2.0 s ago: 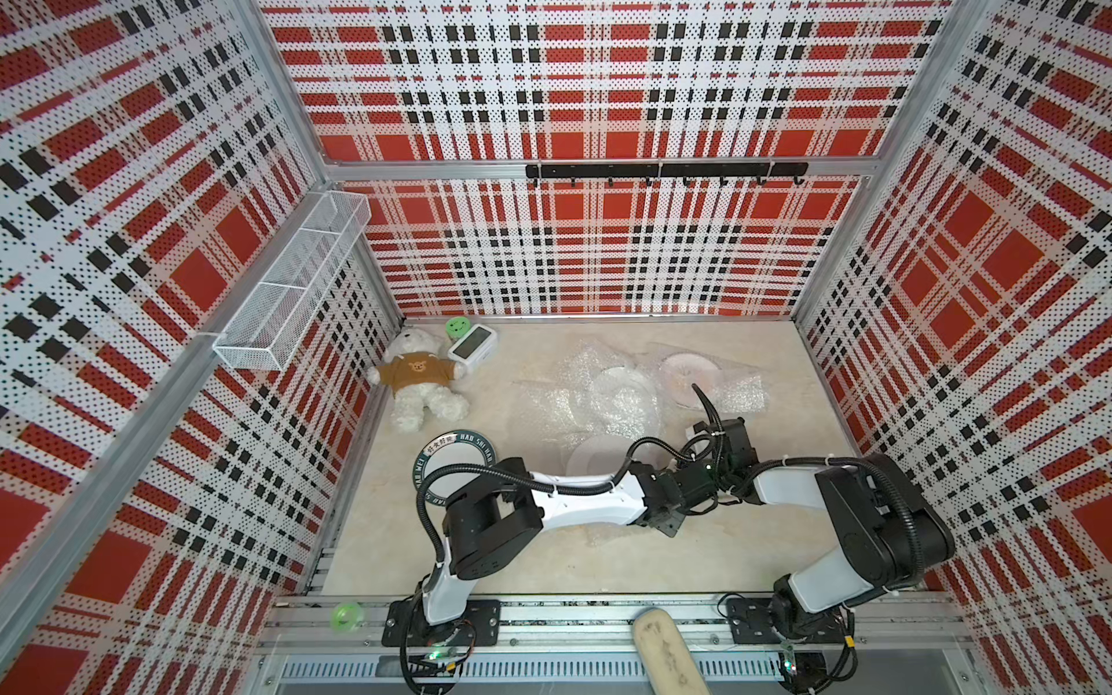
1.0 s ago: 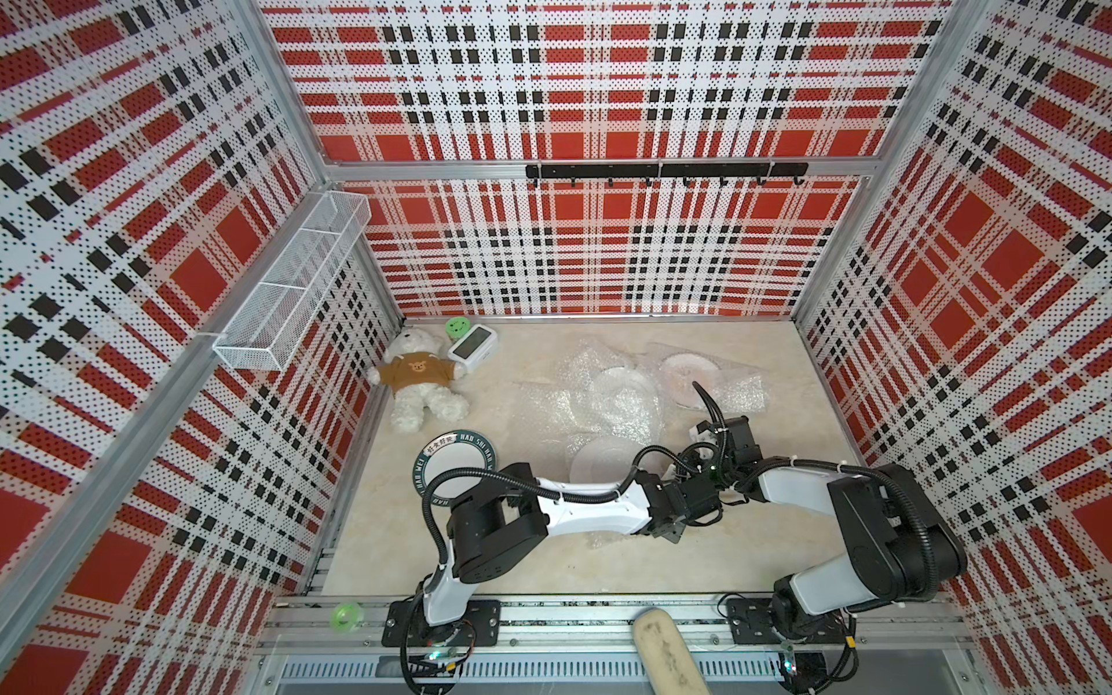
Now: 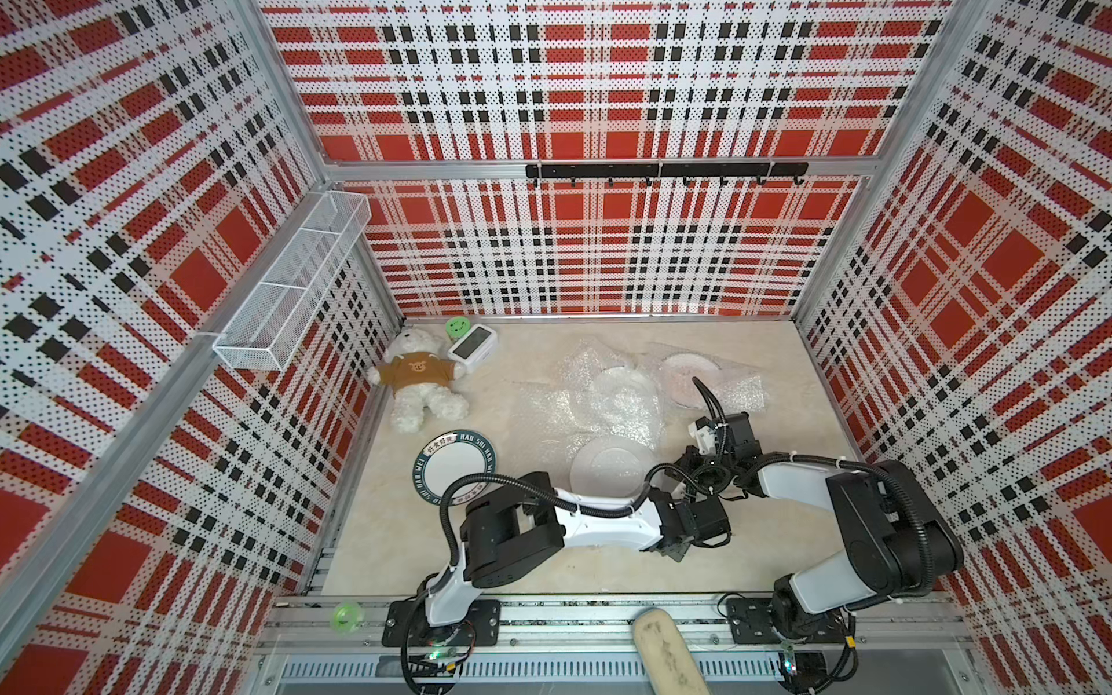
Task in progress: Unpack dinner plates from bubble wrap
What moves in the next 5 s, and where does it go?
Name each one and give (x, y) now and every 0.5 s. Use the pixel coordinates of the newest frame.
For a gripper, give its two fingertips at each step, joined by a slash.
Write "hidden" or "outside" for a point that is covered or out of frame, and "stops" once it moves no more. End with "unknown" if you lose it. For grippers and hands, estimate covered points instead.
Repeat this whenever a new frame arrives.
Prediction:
robot's left gripper: (660, 523)/(666, 527) (635, 507)/(636, 508) (606, 493)/(608, 494) (587, 482)/(589, 482) (547, 482)/(548, 482) (552, 485)/(561, 486) (563, 481)/(596, 495) (552, 514)/(574, 518) (569, 518)/(590, 523) (581, 518)/(602, 524) (569, 515)/(597, 521)
robot's right gripper: (665, 472)/(666, 472) (665, 472)/(666, 473) (661, 470)/(662, 471) (660, 468)/(660, 468) (670, 467)/(671, 467) (671, 466)/(674, 467) (665, 456)/(677, 459) (637, 484)/(652, 487) (644, 502)/(662, 507) (639, 506)/(650, 512) (642, 501)/(643, 502)

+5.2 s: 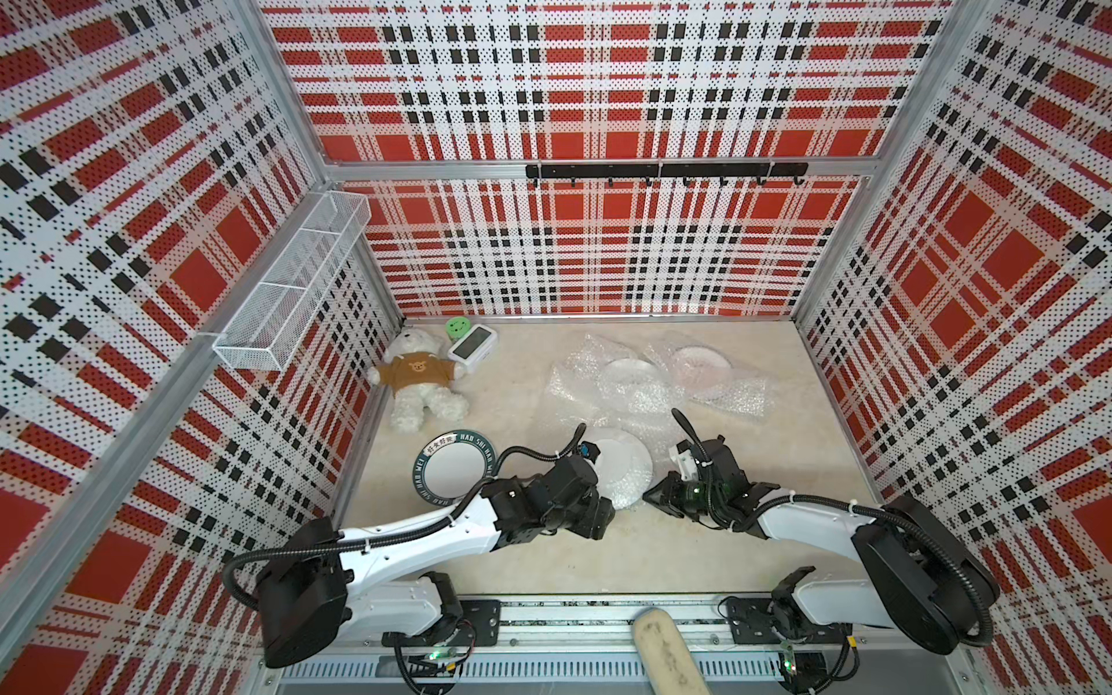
green-rimmed plate: (610, 469) (610, 471) (607, 469) (605, 466) (599, 460) (598, 460) (596, 458) (594, 452) (591, 444) (593, 435) (612, 418)
clear bubble wrap sheet: (605, 457) (605, 457) (602, 454) (599, 450) (592, 441) (591, 441) (589, 439) (586, 434) (583, 428) (585, 424) (602, 430)
robot's left gripper: (582, 501)/(613, 513) (580, 500)/(611, 513) (580, 488)/(614, 507) (590, 478)/(625, 513) (595, 480)/(620, 522) (605, 471)/(626, 508) (603, 464)/(620, 492) (604, 466)/(614, 481) (606, 459)/(609, 461) (604, 450)/(606, 452) (593, 427)/(595, 429)
robot's right gripper: (643, 497)/(646, 499) (644, 496)/(655, 502) (646, 493)/(647, 494) (643, 485)/(644, 485) (637, 472)/(637, 473) (636, 475)/(637, 475) (637, 474)/(637, 475) (637, 472)/(637, 473) (626, 451)/(638, 457) (645, 420)/(672, 432) (651, 422)/(682, 433)

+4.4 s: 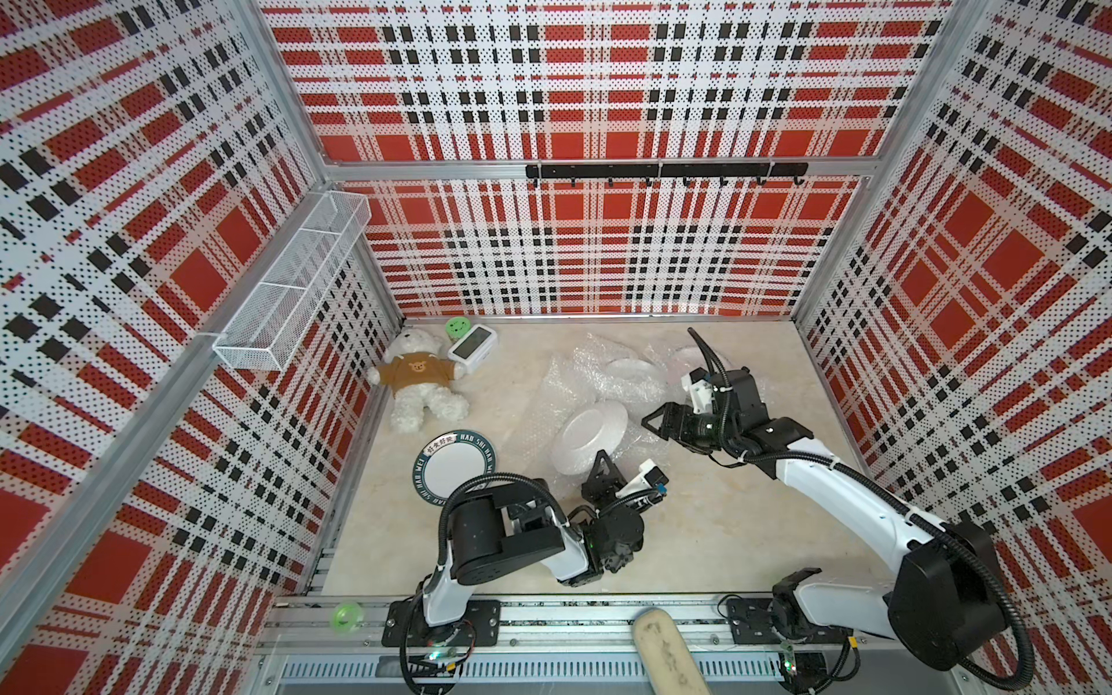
green-rimmed plate: (589, 438) (608, 421) (628, 404) (636, 408) (627, 442) (620, 469) (620, 469) (619, 468) (623, 460) (666, 434) (684, 412)
clear bubble wrap sheet: (582, 422) (599, 429) (615, 436) (627, 442) (632, 450) stops
robot's left gripper: (604, 452)/(606, 454) (598, 429)/(601, 431) (568, 381)/(572, 383) (606, 396)/(609, 395) (582, 452)/(584, 451) (571, 464)/(582, 458) (531, 439)/(564, 428) (531, 443)/(560, 430) (528, 441)/(554, 425) (535, 439)/(560, 426) (567, 435)/(589, 424)
robot's right gripper: (642, 423)/(667, 434) (651, 421)/(681, 433) (666, 418)/(699, 429) (702, 410)/(737, 427) (695, 416)/(728, 433) (670, 438)/(699, 451) (659, 452)/(676, 460) (655, 459)/(661, 462) (658, 456)/(659, 456) (717, 427)/(718, 428) (717, 403)/(719, 403)

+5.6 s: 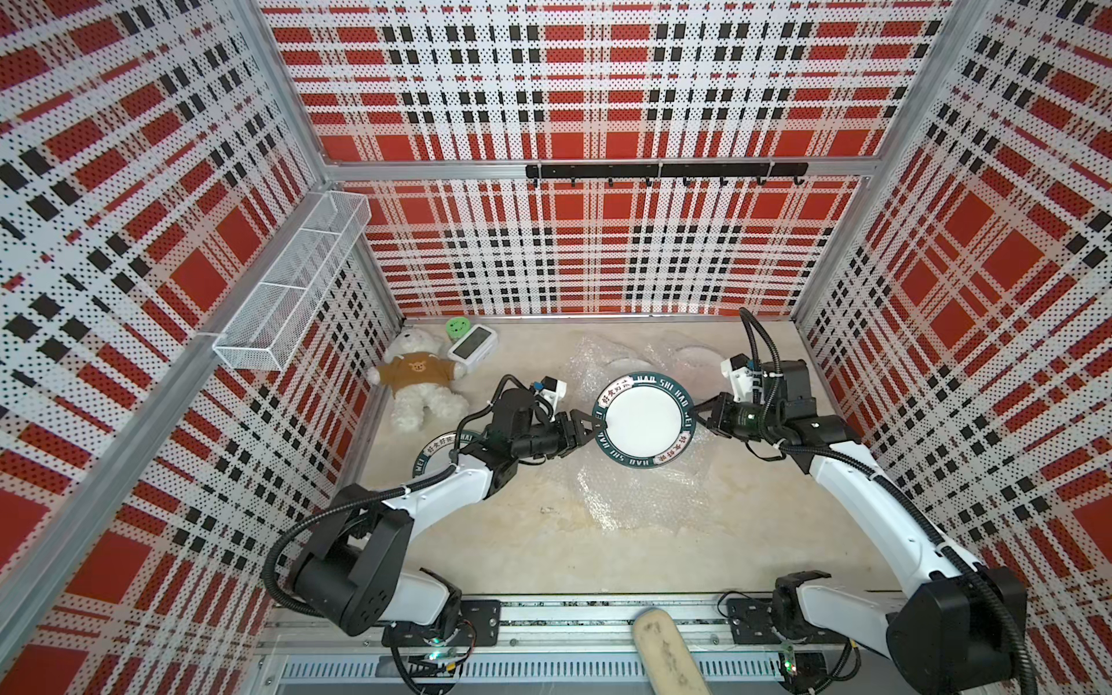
green-rimmed plate: (643, 420) (639, 420) (637, 422) (634, 423) (624, 422) (594, 417) (534, 432) (493, 448) (471, 457) (455, 465) (455, 469)
robot's left gripper: (594, 433)/(607, 425) (601, 428)/(607, 424) (595, 432)/(599, 428) (593, 433)/(595, 431) (584, 432)/(586, 431) (559, 428)/(561, 426) (486, 452)/(488, 449) (451, 488)/(452, 484) (434, 495)/(435, 491) (433, 504)/(436, 490) (412, 509)/(426, 465)
robot's right gripper: (687, 412)/(688, 413) (682, 413)/(683, 413) (681, 414)/(682, 415) (677, 415)/(679, 416) (670, 409)/(679, 413) (658, 385)/(679, 394) (654, 388)/(678, 397) (647, 412)/(669, 420) (637, 418)/(657, 426) stops

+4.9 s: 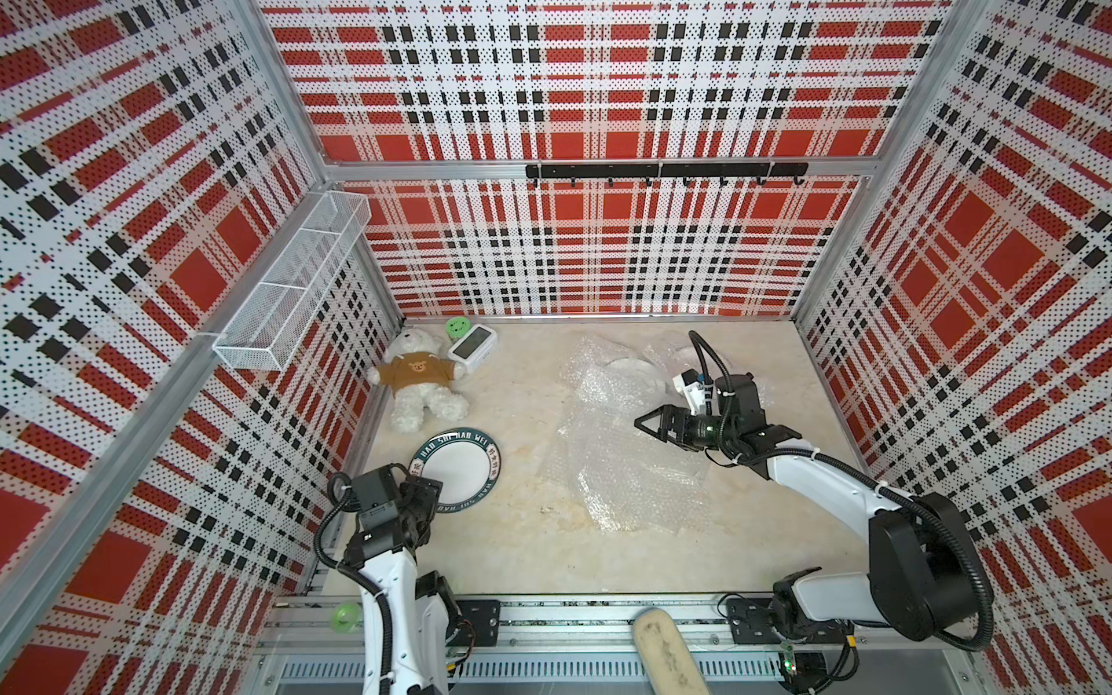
clear bubble wrap sheet: (634, 459) (634, 459) (633, 467) (632, 476) (631, 485) (627, 499) stops
robot's left gripper: (425, 515)/(433, 481) (400, 478)/(428, 434) (566, 444)/(610, 443) (582, 450)/(621, 448) (569, 482)/(608, 482) (558, 457)/(596, 448) (578, 407)/(611, 391) (591, 402)/(619, 387) (588, 370)/(610, 354) (599, 395)/(617, 382) (606, 391)/(614, 384)
robot's right gripper: (635, 424)/(656, 432) (640, 414)/(664, 424) (657, 425)/(682, 440) (658, 439)/(685, 454) (652, 453)/(676, 468) (651, 430)/(678, 445) (652, 409)/(678, 421) stops

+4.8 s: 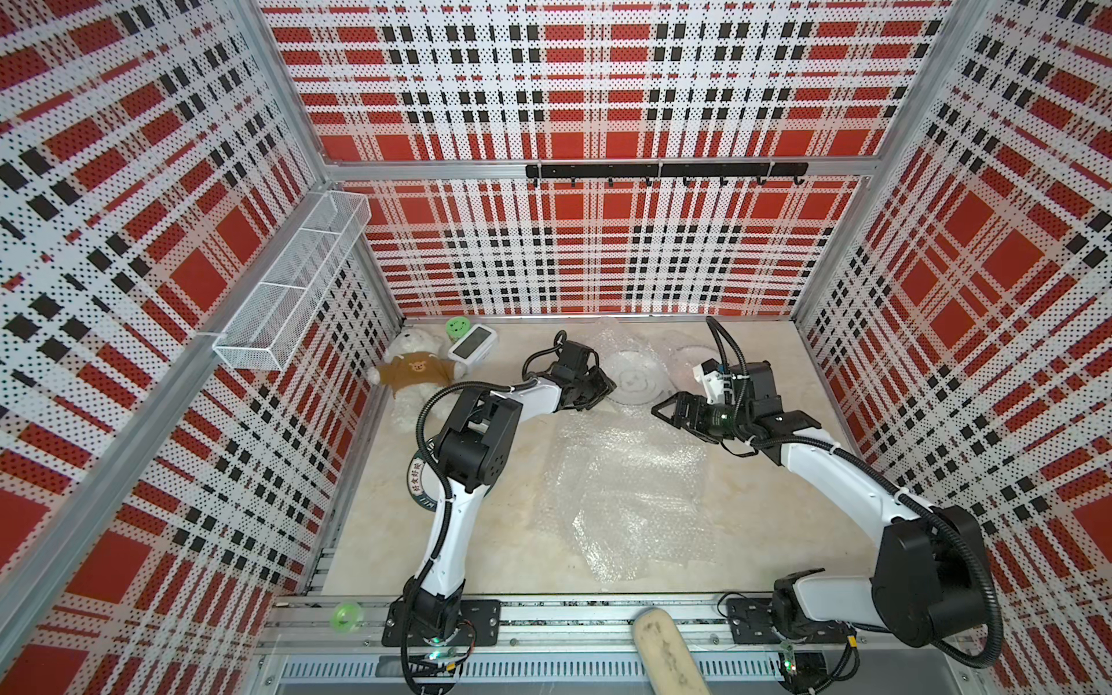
white plate: (634, 379) (628, 371) (597, 347) (602, 373) (644, 470) (638, 478) stops
clear bubble wrap sheet: (631, 372) (624, 365) (591, 342) (597, 366) (640, 465) (635, 475) stops
robot's left gripper: (605, 395)/(617, 385) (606, 382)/(608, 380) (567, 352)/(569, 350) (568, 380)/(570, 379) (605, 468)/(608, 467) (600, 477)/(604, 475) (578, 469)/(594, 460) (611, 483)/(613, 482) (619, 488)/(620, 488) stops
robot's right gripper: (653, 411)/(678, 423) (655, 415)/(681, 426) (659, 409)/(687, 419) (681, 392)/(715, 404) (689, 398)/(728, 406) (666, 452)/(708, 452) (647, 476)/(684, 471) (637, 482)/(661, 479) (637, 496)/(658, 492) (644, 498)/(658, 494) (649, 493)/(650, 493)

